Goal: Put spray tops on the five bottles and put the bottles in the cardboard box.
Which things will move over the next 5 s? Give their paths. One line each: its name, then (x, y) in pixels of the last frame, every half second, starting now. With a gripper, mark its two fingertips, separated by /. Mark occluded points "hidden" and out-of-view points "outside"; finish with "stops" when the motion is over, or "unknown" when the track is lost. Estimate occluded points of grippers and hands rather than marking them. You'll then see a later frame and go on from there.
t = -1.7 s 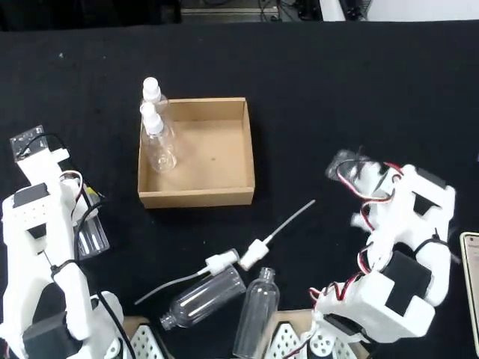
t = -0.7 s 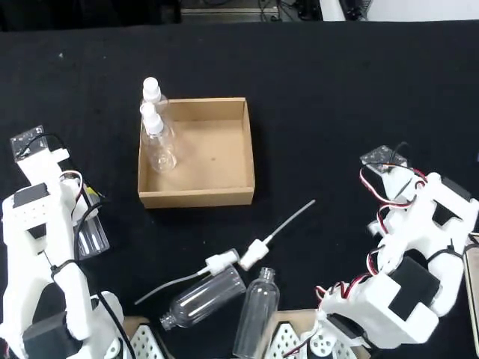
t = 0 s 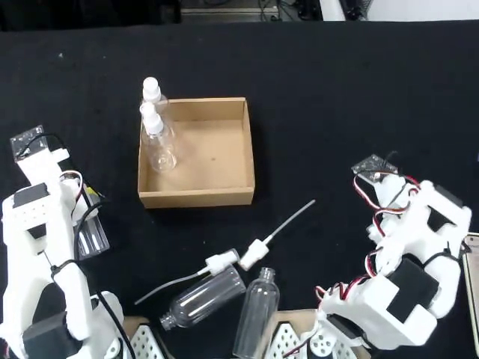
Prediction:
clear plastic bottle: (85, 222) (79, 215) (74, 208) (61, 197) (56, 193) (42, 175) (96, 165) (166, 169) (187, 174) stops
white spray top with tube: (393, 237) (363, 197) (332, 156) (261, 128) (187, 93) (165, 83) (164, 70) (164, 66) (174, 72) (178, 87) (177, 112)
left gripper: (61, 209)/(94, 197) (57, 202)/(91, 190) (52, 194)/(87, 182) (40, 183)/(77, 171) (36, 180)/(74, 167) (15, 154)/(54, 140) (72, 141)/(115, 135) (149, 143)/(190, 153) (171, 147)/(211, 165) (171, 147)/(211, 165) (171, 148)/(214, 161)
right gripper: (382, 242)/(387, 226) (351, 195)/(365, 184) (320, 148)/(343, 142) (242, 115)/(272, 105) (160, 79)/(197, 60) (138, 67)/(176, 49) (135, 51)/(177, 34) (134, 46)/(175, 25) (144, 52)/(181, 29) (151, 71)/(182, 51) (183, 92)/(216, 75)

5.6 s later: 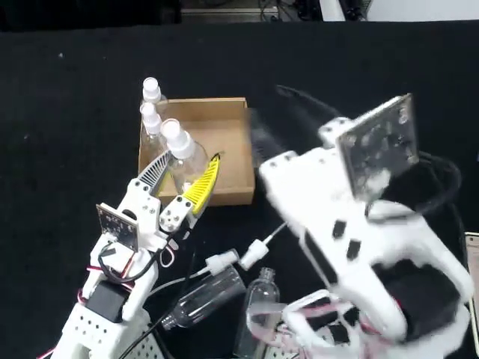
clear plastic bottle: (189, 173) (193, 191) (124, 158) (41, 156) hidden hidden hidden hidden hidden hidden hidden
white spray top with tube: (180, 144) (193, 153) (114, 133) (18, 140) hidden hidden hidden hidden hidden hidden hidden
left gripper: (171, 150)/(219, 155) (180, 169)/(218, 178) (104, 137)/(148, 134) (7, 136)/(42, 119) (0, 144)/(1, 118) outside outside outside outside outside outside
right gripper: (249, 109)/(290, 97) (307, 156)/(323, 154) (305, 169)/(326, 168) (300, 171)/(323, 170) (294, 177)/(317, 175) stops

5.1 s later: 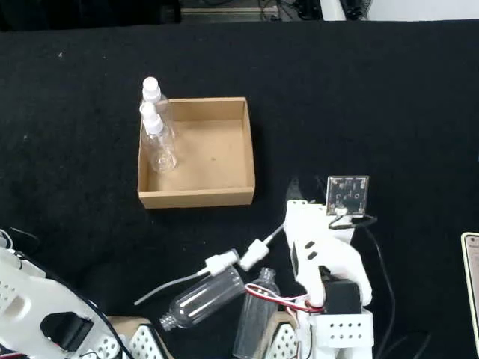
clear plastic bottle: hidden hidden hidden (21, 166) (91, 153) (139, 151) (154, 152) (157, 156) (161, 162) (165, 163) (161, 162)
white spray top with tube: hidden hidden hidden (2, 147) (76, 132) (128, 129) (145, 129) (149, 133) (154, 141) (158, 142) (153, 141)
clear bottle with white spray top: (158, 141) (158, 141) (158, 141) (158, 141) (158, 141) (158, 141) (158, 141) (158, 139) (159, 136) (165, 132) (164, 133)
left gripper: outside outside outside (0, 150)/(25, 133) (67, 130)/(107, 124) (119, 130)/(162, 128) (136, 130)/(180, 128) (140, 134)/(182, 132) (146, 143)/(185, 143) (149, 144)/(187, 145) (145, 143)/(185, 145)

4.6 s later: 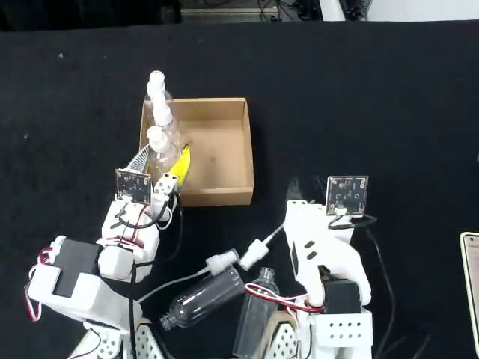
clear plastic bottle: (166, 162) (160, 162) (160, 166) (159, 170) stops
white spray top with tube: (159, 141) (152, 141) (152, 145) (153, 150) stops
left gripper: (150, 144)/(188, 145) (144, 143)/(185, 145) (137, 132)/(185, 137) (129, 121)/(186, 130) (118, 99)/(183, 108) (34, 94)/(103, 85) (0, 184)/(31, 177) (0, 194)/(40, 190) (0, 204)/(49, 203) (0, 212)/(52, 211) (0, 217)/(44, 212)
right gripper: (294, 177)/(317, 175) (294, 177)/(317, 175) (294, 177)/(317, 175) (294, 177)/(317, 175) (294, 177)/(317, 175) (294, 177)/(317, 175) (294, 177)/(317, 175) (260, 223)/(274, 207) (226, 270)/(230, 239) (205, 300)/(202, 261) (204, 307)/(198, 270)

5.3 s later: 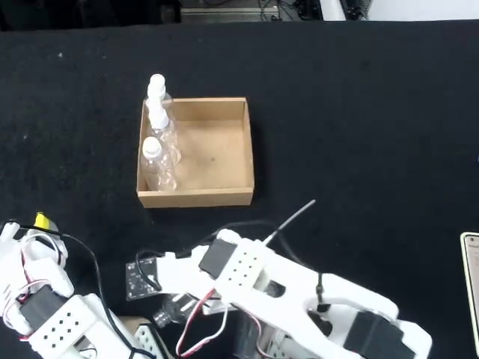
clear plastic bottle: (198, 298) (193, 283) (189, 259) (187, 254) (186, 252) (184, 250) (231, 236) (318, 223) (412, 211) (417, 209) hidden
left gripper: (0, 220)/(40, 212) (0, 220)/(40, 212) (0, 220)/(40, 212) (0, 234)/(19, 221) (0, 238)/(14, 223) stops
right gripper: (204, 311)/(196, 274) (201, 299)/(195, 264) (195, 276)/(194, 239) (188, 272)/(185, 237) (186, 270)/(183, 236) (184, 266)/(185, 233) (225, 250)/(237, 222) (307, 233)/(328, 212) (397, 217)/(426, 203) (403, 217)/(431, 201) (408, 213)/(436, 194)

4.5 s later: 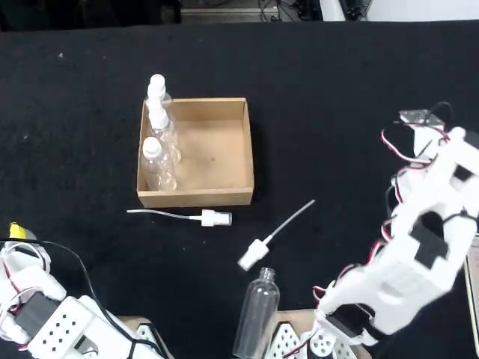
clear plastic bottle: (417, 209) hidden hidden (412, 200) (412, 200) (419, 191) (430, 175) (462, 187) (473, 193) (478, 196) (478, 197)
left gripper: (0, 238)/(13, 223) (0, 238)/(13, 223) (0, 238)/(13, 223) (0, 238)/(13, 223) (0, 238)/(13, 223) (0, 229)/(24, 218) (0, 215)/(43, 209) (96, 203)/(141, 227) (173, 221)/(201, 255) (212, 219)/(234, 259) (218, 211)/(237, 251)
right gripper: (403, 217)/(431, 201) (408, 213)/(436, 194) (406, 214)/(433, 192) (405, 215)/(429, 189) (401, 213)/(423, 187) (405, 200)/(430, 179) (416, 182)/(445, 167) (448, 190)/(478, 182) outside outside outside

